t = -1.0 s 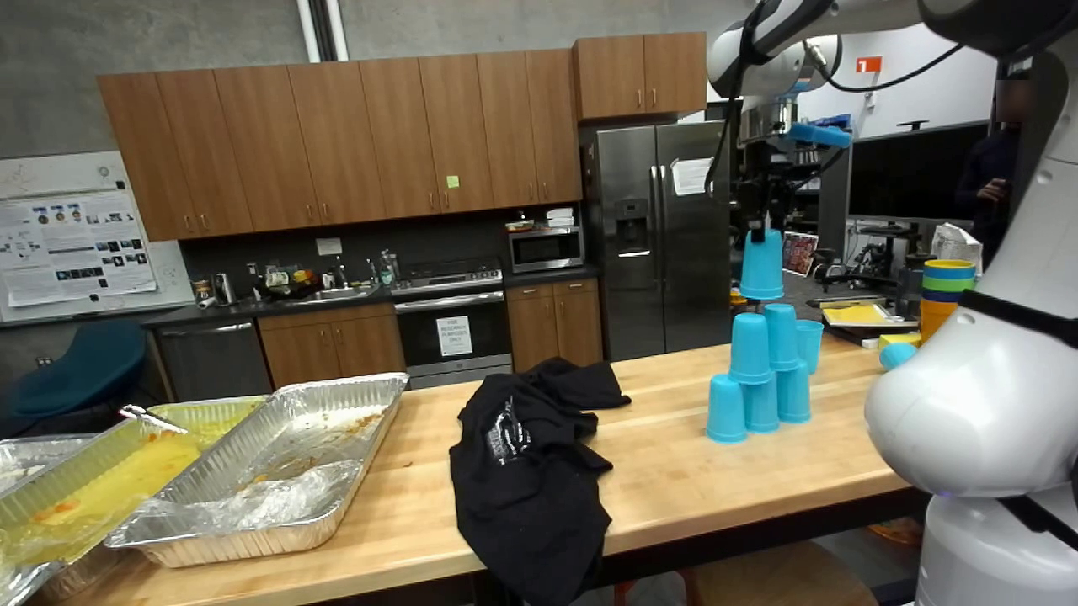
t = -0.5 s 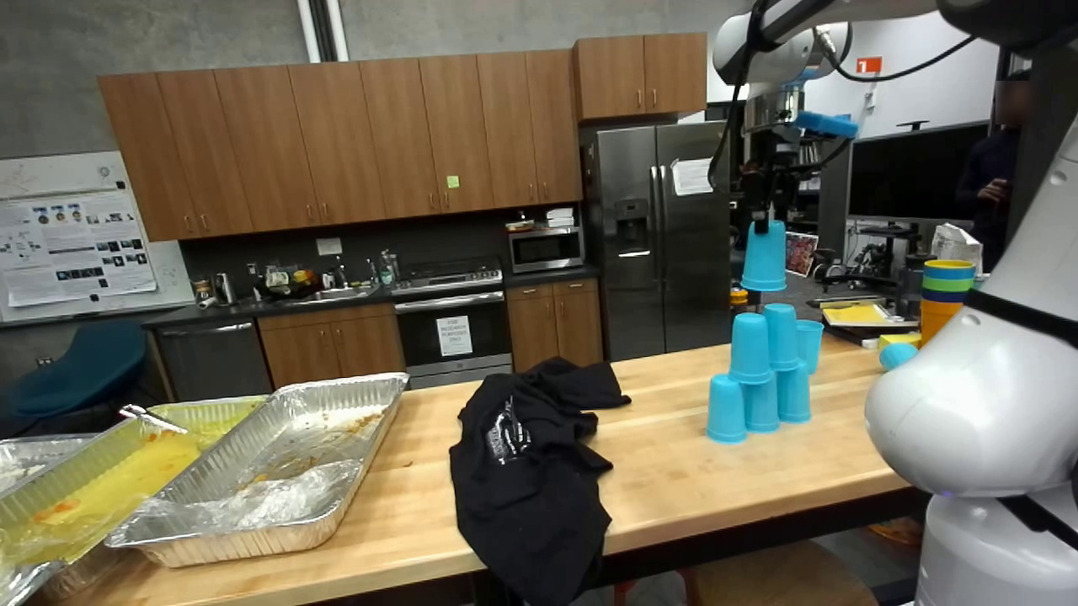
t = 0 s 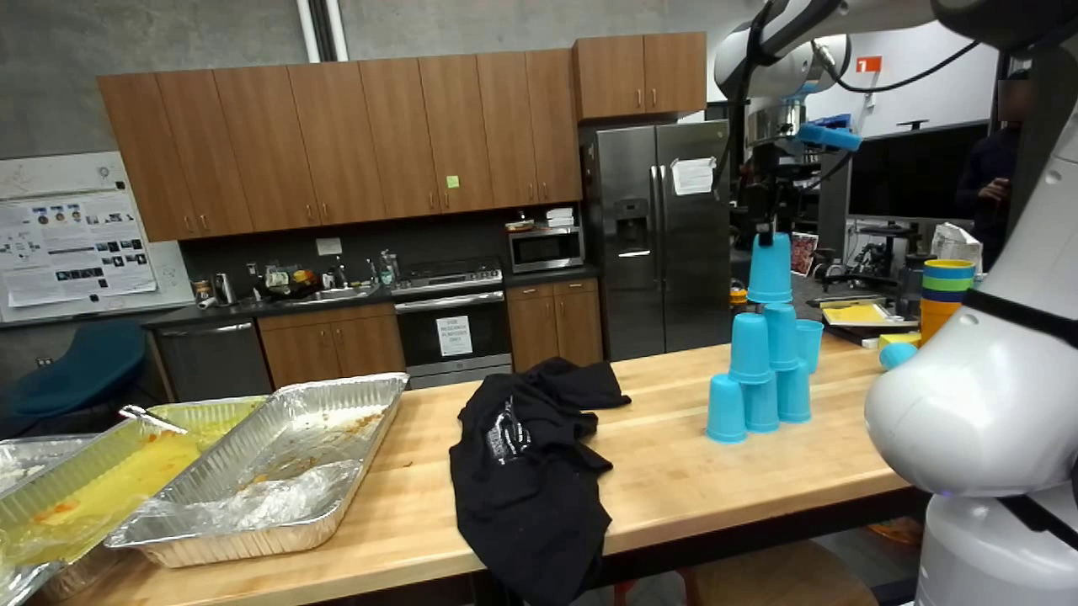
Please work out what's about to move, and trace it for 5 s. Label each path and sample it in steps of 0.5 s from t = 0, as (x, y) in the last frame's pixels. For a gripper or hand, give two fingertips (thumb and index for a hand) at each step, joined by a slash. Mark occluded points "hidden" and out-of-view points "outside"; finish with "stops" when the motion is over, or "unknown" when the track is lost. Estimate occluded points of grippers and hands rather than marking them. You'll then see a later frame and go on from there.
person's hand: (994, 182)/(980, 190) (995, 182)/(981, 190) (995, 182)/(982, 190) (995, 182)/(982, 190) (995, 182)/(982, 190) (995, 182)/(982, 190) (994, 183)/(980, 191) (979, 184)/(966, 192) (937, 189)/(929, 195) (881, 189)/(876, 195) (879, 189)/(889, 195)
gripper: (784, 246)/(767, 248) (783, 257)/(765, 259) (781, 260)/(764, 262) (781, 260)/(764, 262) (784, 255)/(760, 258) (785, 253)/(759, 256) (783, 255)/(757, 259) (768, 241)/(744, 246) (766, 218)/(741, 222) (781, 203)/(752, 208) (816, 199)/(783, 204)

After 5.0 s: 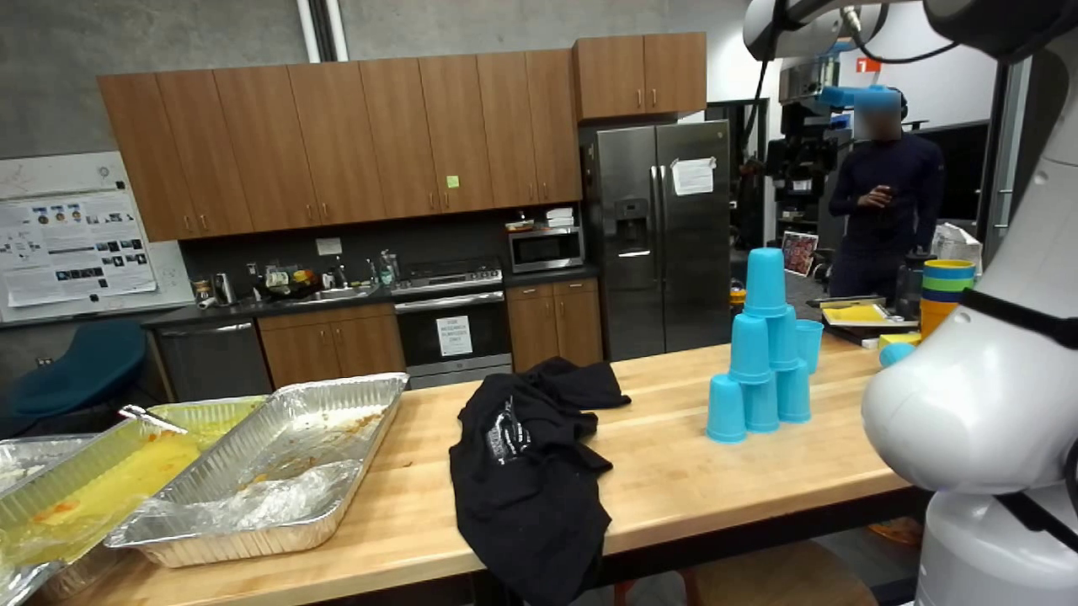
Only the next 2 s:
person's hand: (879, 189)/(889, 195) (856, 192)/(866, 198) (851, 192)/(861, 198) stops
gripper: (816, 199)/(783, 204) (837, 198)/(801, 201) (851, 200)/(813, 203) stops

